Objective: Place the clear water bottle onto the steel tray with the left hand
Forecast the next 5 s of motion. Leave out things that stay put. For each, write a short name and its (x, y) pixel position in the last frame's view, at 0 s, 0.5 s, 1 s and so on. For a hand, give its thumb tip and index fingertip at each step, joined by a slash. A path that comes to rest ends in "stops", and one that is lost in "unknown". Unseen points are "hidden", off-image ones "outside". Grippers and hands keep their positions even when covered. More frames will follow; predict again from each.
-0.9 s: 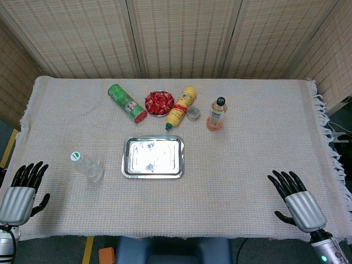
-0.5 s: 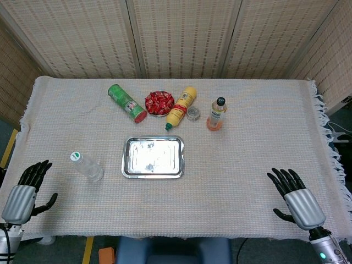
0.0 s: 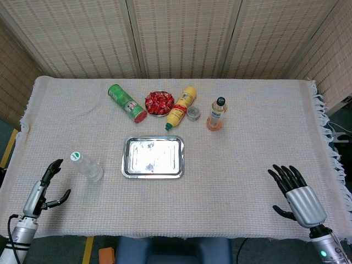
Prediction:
clear water bottle: (88, 167) (91, 166) (91, 165) (90, 165) (77, 162) (69, 160) (87, 170) (73, 161) (87, 165) (95, 168) (120, 158)
left robot hand: (70, 190)/(62, 160) (93, 185)/(79, 160) (97, 179)/(86, 153) (98, 174)/(93, 153) (86, 167)/(85, 154) (79, 165)/(78, 151) (97, 176)/(99, 160) (85, 166)/(85, 149) (96, 171)/(98, 156) (103, 174)/(105, 159) (128, 165)/(129, 149)
right robot hand: (273, 206)/(268, 170) (274, 209)/(268, 173) (274, 209)/(268, 172) (274, 209)/(268, 173) (274, 210)/(267, 174) (274, 212)/(267, 175) (273, 212)/(266, 176) stops

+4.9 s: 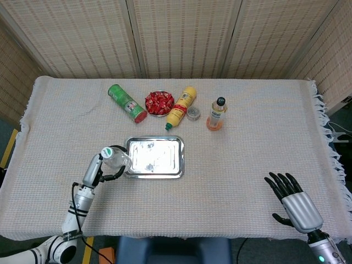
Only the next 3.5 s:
clear water bottle: (117, 159) (146, 152) (147, 154) (143, 154) (139, 154) (134, 154) stops
left robot hand: (124, 166)/(126, 151) (153, 160)/(145, 140) (153, 162)/(151, 137) (149, 162)/(146, 136) (144, 163)/(141, 135) (136, 165)/(132, 139) (120, 170)/(120, 142) (69, 178)/(62, 151)

